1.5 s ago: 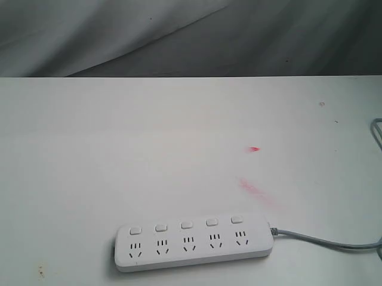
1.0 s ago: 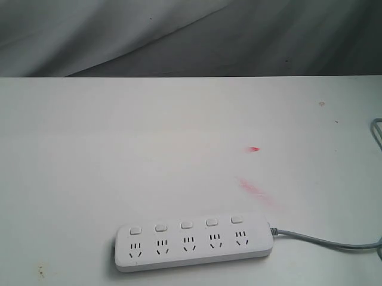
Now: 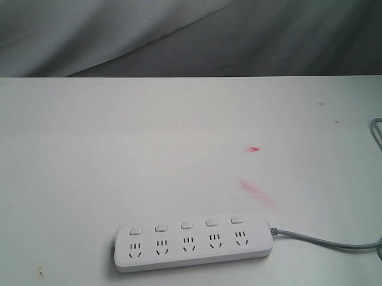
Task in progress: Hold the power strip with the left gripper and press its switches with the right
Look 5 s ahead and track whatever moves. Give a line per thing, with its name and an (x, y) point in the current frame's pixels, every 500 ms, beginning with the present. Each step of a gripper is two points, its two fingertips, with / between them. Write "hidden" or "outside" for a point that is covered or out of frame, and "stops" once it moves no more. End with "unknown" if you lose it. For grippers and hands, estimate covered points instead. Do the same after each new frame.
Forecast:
robot's left gripper: outside outside (38, 124)/(38, 125) (57, 165)/(57, 166) (52, 179)/(52, 179) (59, 203)/(59, 203) (73, 203)/(73, 203) (112, 179)/(110, 238) (119, 187)/(121, 239) (120, 195)/(124, 244) (134, 203)/(136, 255)

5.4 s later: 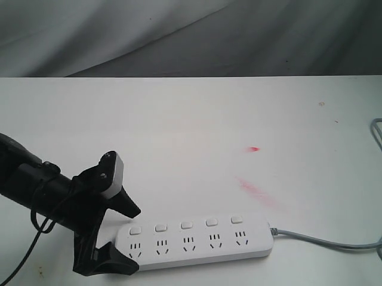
robot's left gripper: (131, 201)/(136, 251) (132, 206)/(136, 255) (132, 213)/(136, 249) stops
robot's right gripper: outside outside outside outside outside outside outside outside outside outside (310, 20)/(310, 20)

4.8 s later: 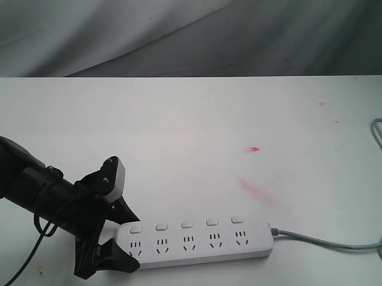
robot's right gripper: outside (270, 70)/(270, 69) (191, 133)/(200, 116) (166, 163)/(170, 141) (137, 213)/(138, 185) (125, 226)/(127, 197) (126, 230)/(129, 201) (132, 232)/(133, 202) (123, 235)/(124, 204) (123, 233)/(125, 202) (131, 229)/(131, 198)

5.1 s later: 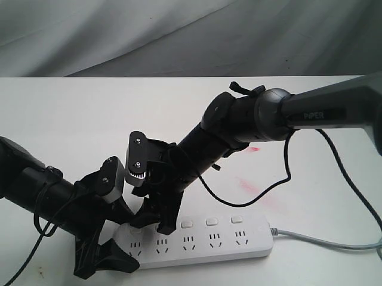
robot's right gripper: (131, 229)/(131, 198) (133, 233)/(132, 202) (130, 233)/(131, 202) (128, 233)/(131, 203) (130, 233)/(132, 203) (134, 225)/(135, 195) (147, 210)/(147, 182) (149, 219)/(150, 190) (152, 226)/(152, 197) (153, 231)/(154, 203) (155, 232)/(157, 204)

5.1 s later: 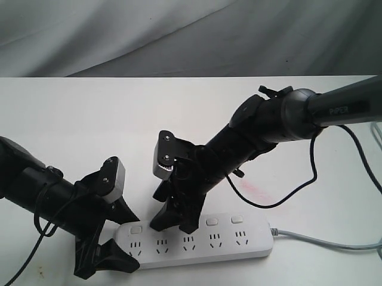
robot's right gripper: (155, 232)/(156, 204) (154, 227)/(156, 200) (169, 180)/(170, 152) (178, 207)/(179, 180) (181, 219)/(181, 192) (181, 219)/(181, 192) (179, 226)/(179, 200) (177, 230)/(177, 202) (179, 231)/(181, 204) (183, 231)/(185, 205) (181, 229)/(184, 202)

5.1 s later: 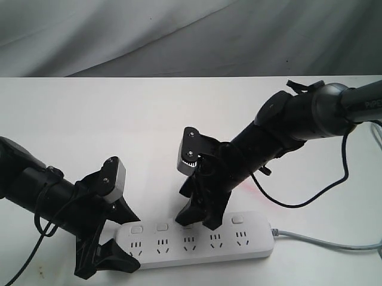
robot's right gripper: (180, 225)/(182, 197) (189, 203)/(191, 176) (203, 205)/(203, 178) (204, 215)/(204, 188) (204, 220)/(204, 194) (207, 224)/(208, 198) (205, 222)/(207, 197) (226, 192)/(228, 168) (229, 209)/(230, 184) (230, 216)/(230, 192) (232, 216)/(232, 192)

